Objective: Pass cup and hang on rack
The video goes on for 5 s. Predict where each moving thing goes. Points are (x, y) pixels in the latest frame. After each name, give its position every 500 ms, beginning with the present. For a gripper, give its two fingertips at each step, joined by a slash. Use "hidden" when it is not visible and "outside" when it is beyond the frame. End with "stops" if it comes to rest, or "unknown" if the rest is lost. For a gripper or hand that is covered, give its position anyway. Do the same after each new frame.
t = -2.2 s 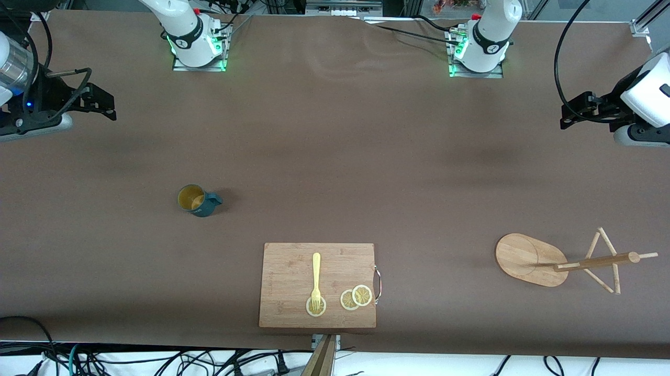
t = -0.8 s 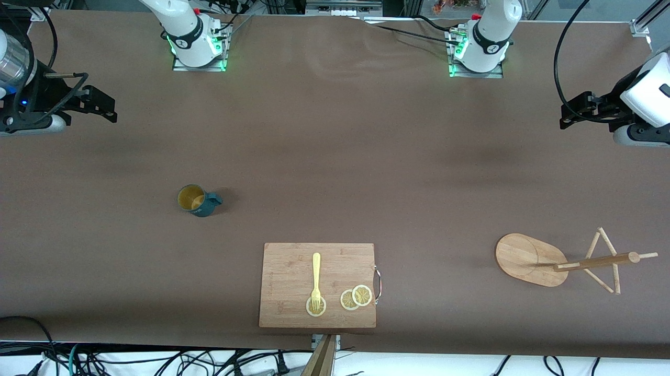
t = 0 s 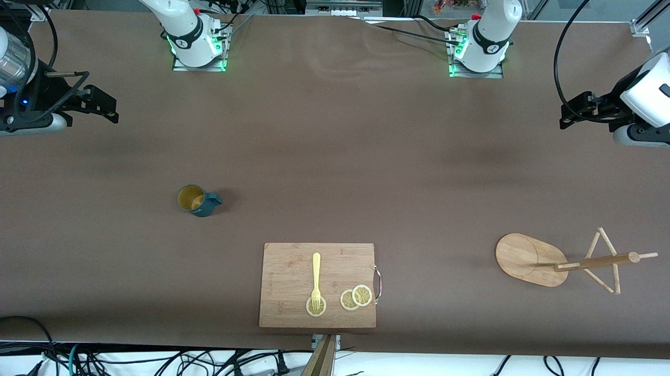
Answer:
teal mug with yellow interior: (199, 201) (199, 201) (199, 201) (199, 201) (199, 201) (199, 201) (208, 201) (228, 201) (247, 201) (293, 185) (357, 159)
robot's right gripper: (73, 122)/(115, 119) (80, 129)/(121, 127) (116, 158)/(153, 154) (127, 190)/(161, 186) (153, 206)/(183, 203) (163, 202)/(191, 199) (175, 200)/(187, 199) (184, 200)/(185, 200) (215, 202)/(216, 202) (284, 186)/(285, 186) (353, 151)/(355, 152)

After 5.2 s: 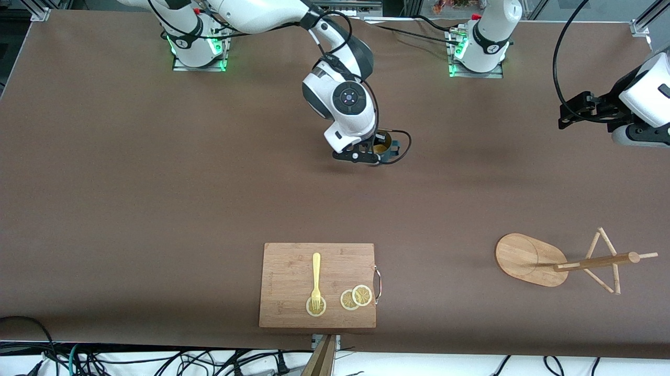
robot's left gripper: (562, 124)/(606, 127) (556, 126)/(599, 129) (549, 126)/(590, 129) (538, 132)/(577, 136) (529, 129)/(560, 148) (491, 126)/(507, 157) (460, 141)/(463, 173) (439, 143)/(441, 172) (426, 145)/(426, 173) (412, 150)/(413, 176) (400, 149)/(401, 173)
robot's right gripper: (364, 144)/(366, 144) (367, 143)/(368, 143) (366, 145)/(368, 145) (363, 144)/(379, 147) (318, 142)/(351, 150) (210, 147)/(247, 153) (111, 116)/(149, 121) (92, 109)/(129, 113) (70, 117)/(114, 115) (76, 117)/(119, 115) (72, 119)/(114, 118)

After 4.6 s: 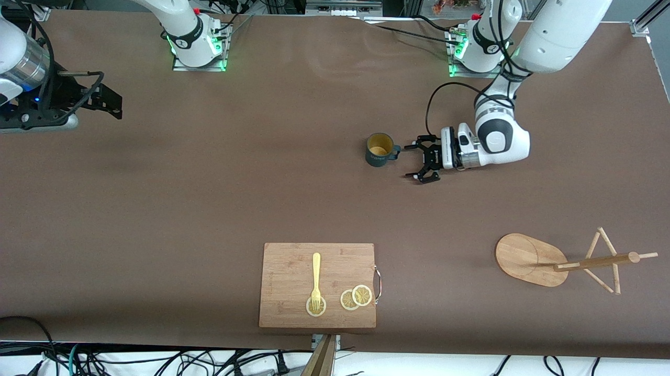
teal mug with yellow interior: (382, 149) (382, 149) (382, 149) (381, 150) (380, 150) (395, 159) (411, 169) (438, 177) (486, 177) (533, 178) (555, 189)
robot's left gripper: (405, 150)/(406, 175) (399, 148)/(401, 173) (395, 144)/(397, 169) (391, 143)/(393, 167) (388, 152)/(389, 159) (391, 157)/(392, 162) (400, 159)/(402, 165) (441, 161)/(443, 166) (490, 158)/(492, 161) (539, 153)/(538, 154) (563, 167)/(558, 167)

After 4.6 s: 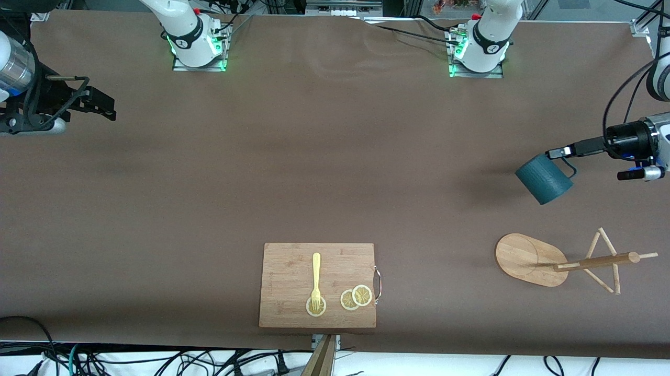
teal mug with yellow interior: (545, 179) (558, 192) (571, 205) (580, 215) (588, 223) (596, 231) stops
robot's left gripper: (549, 155)/(547, 156) (565, 172)/(559, 172) (579, 183)/(572, 182) (589, 193)/(581, 193) (594, 200)/(586, 200) (599, 208)/(590, 208) (609, 207)/(578, 208) (600, 180)/(573, 182) (602, 147)/(590, 153) (597, 136)/(614, 146) (589, 152)/(627, 166)

